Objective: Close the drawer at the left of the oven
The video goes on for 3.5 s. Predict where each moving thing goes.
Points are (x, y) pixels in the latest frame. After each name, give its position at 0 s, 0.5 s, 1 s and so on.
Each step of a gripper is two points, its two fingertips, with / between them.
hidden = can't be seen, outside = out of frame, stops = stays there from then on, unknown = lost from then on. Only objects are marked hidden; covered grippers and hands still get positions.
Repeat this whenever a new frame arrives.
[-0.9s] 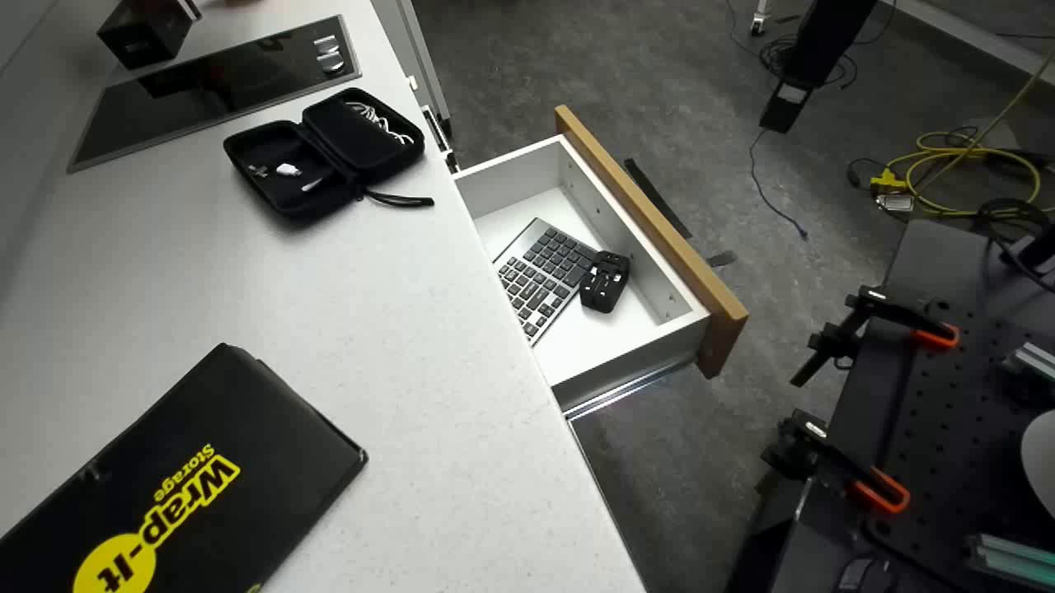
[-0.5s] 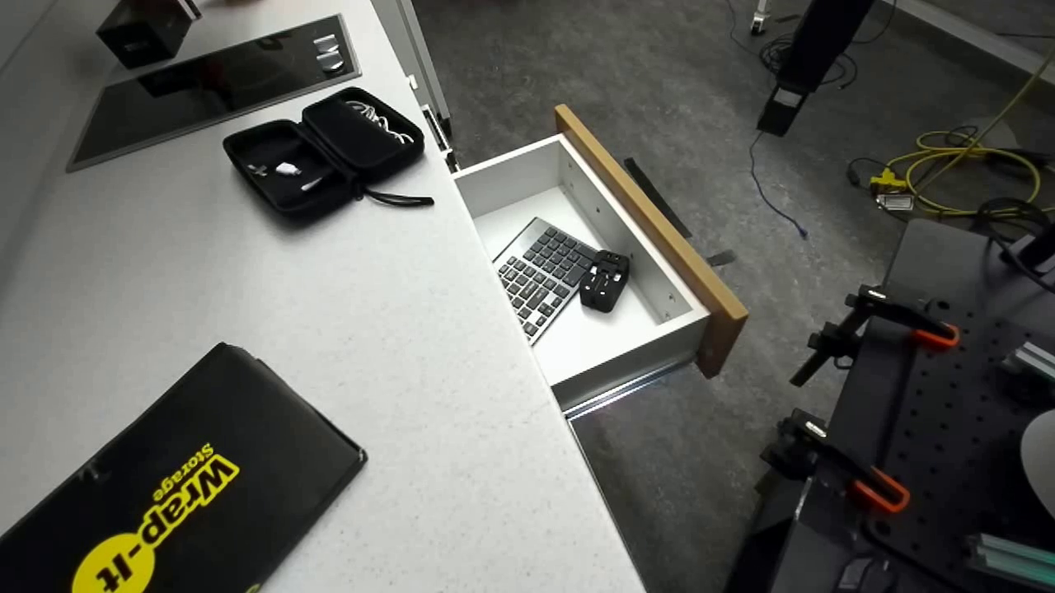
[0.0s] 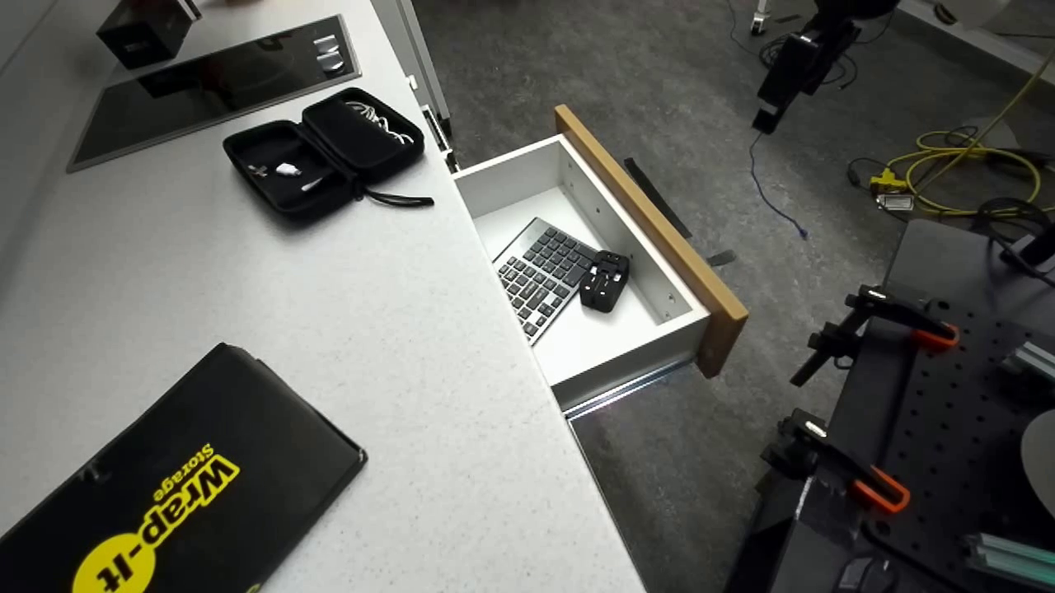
white drawer with wooden front: (574, 273) (574, 273) (574, 273) (572, 274) (556, 281) (483, 311) (430, 332) (412, 339)
black robot gripper: (763, 130)/(808, 91) (751, 127)/(800, 94) (736, 135)/(786, 104) (678, 167)/(730, 142) (610, 196)/(658, 176) (548, 221)/(596, 200) (503, 240)/(549, 222) (486, 249)/(531, 232)

